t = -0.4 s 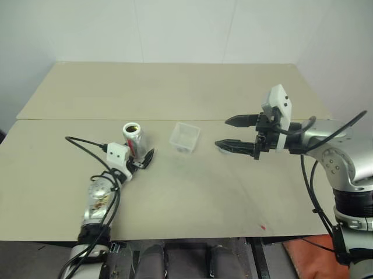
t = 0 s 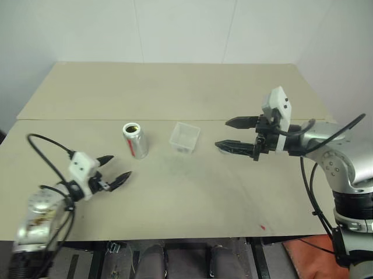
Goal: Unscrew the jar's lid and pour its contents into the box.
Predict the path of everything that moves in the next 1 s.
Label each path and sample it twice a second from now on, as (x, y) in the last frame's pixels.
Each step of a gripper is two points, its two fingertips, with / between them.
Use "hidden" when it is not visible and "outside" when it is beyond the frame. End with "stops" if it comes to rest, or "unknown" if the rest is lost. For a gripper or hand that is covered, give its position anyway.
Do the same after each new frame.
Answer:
left gripper: (114, 156)/(132, 171) (91, 136)/(101, 163) (91, 133)/(103, 161)
right gripper: (225, 123)/(214, 144) (245, 129)/(235, 150) (251, 131)/(242, 152)

